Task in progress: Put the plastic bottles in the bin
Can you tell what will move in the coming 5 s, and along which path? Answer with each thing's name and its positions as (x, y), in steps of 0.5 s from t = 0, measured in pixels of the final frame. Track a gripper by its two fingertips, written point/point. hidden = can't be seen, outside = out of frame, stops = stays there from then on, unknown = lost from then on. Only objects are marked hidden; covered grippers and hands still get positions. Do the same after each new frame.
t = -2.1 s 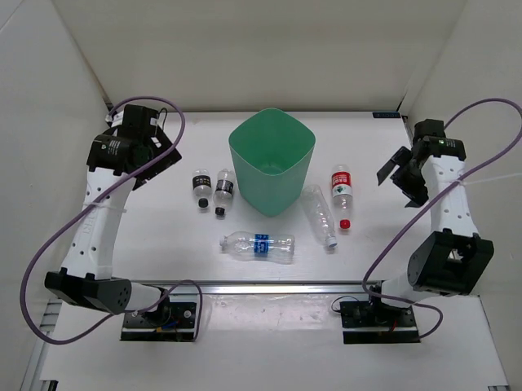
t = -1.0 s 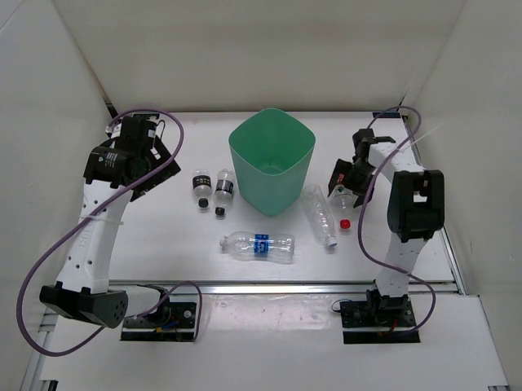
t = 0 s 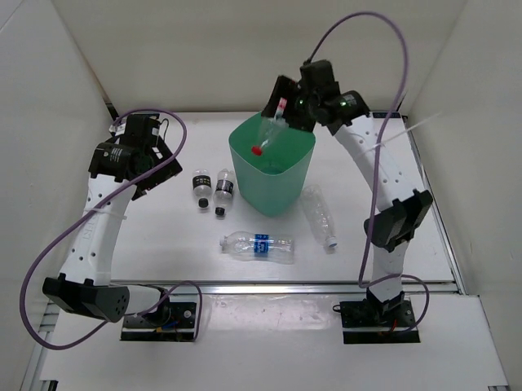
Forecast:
red-label bottle with red cap: (272, 126) (278, 169) stops
clear unlabelled bottle with white cap: (319, 215) (323, 215) (322, 216) (327, 199) (320, 105) (266, 167) (266, 170) (266, 170) (265, 170) stops
small black-label bottle: (201, 187) (201, 187) (201, 187) (201, 187) (201, 187) (201, 187) (201, 187) (200, 186) (210, 174) (268, 155) (292, 160)
robot's left gripper: (146, 191)/(174, 174) (146, 193)/(173, 176) (149, 198)/(177, 182) (150, 201)/(177, 185) (152, 201)/(179, 185) (164, 205)/(190, 190) (187, 189)/(211, 180) (195, 188)/(209, 183) (186, 148)/(201, 139) (238, 130)/(267, 123) (164, 157)/(189, 142)
robot's right gripper: (264, 113)/(290, 124) (334, 151)/(360, 166) (314, 214)/(339, 224) (321, 216)/(335, 223) (296, 81)/(312, 90) (295, 111)/(320, 127) (300, 110)/(322, 127) (327, 108)/(348, 126) (329, 112)/(349, 131) (331, 125)/(353, 143) (327, 126)/(349, 144)

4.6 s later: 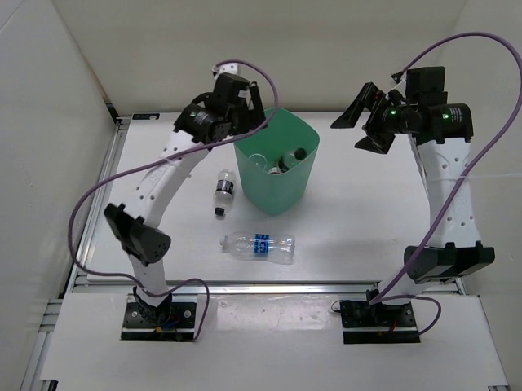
clear unlabelled bottle with white cap: (261, 165) (265, 167) (268, 168) (271, 168) (272, 168) (272, 168) (272, 168) hidden (272, 168) (272, 168) hidden
small black-label bottle: (223, 191) (223, 189) (222, 188) (221, 188) (233, 101) (263, 120) (283, 160) hidden (281, 159) (281, 159) hidden
large blue-label bottle: (259, 245) (259, 245) (259, 245) (259, 245) (259, 245) (259, 245) (259, 245) (259, 245) (259, 247) (260, 253) (247, 215)
robot's left gripper: (230, 126)/(259, 119) (181, 181)/(204, 170) (202, 188)/(222, 182) (222, 184)/(228, 183) (206, 89)/(217, 84) (253, 126)/(278, 123) (122, 122)/(154, 104) (131, 193)/(160, 176) (137, 208)/(166, 192) (125, 198)/(154, 179) (117, 202)/(146, 183)
robot's right gripper: (333, 125)/(355, 144) (325, 126)/(347, 144) (328, 122)/(352, 138) (335, 122)/(359, 138) (334, 126)/(357, 143) (331, 132)/(352, 150) (264, 135)/(286, 130) (221, 244)/(237, 222) (232, 247)/(249, 226) (239, 255)/(252, 242) (229, 239)/(243, 226)

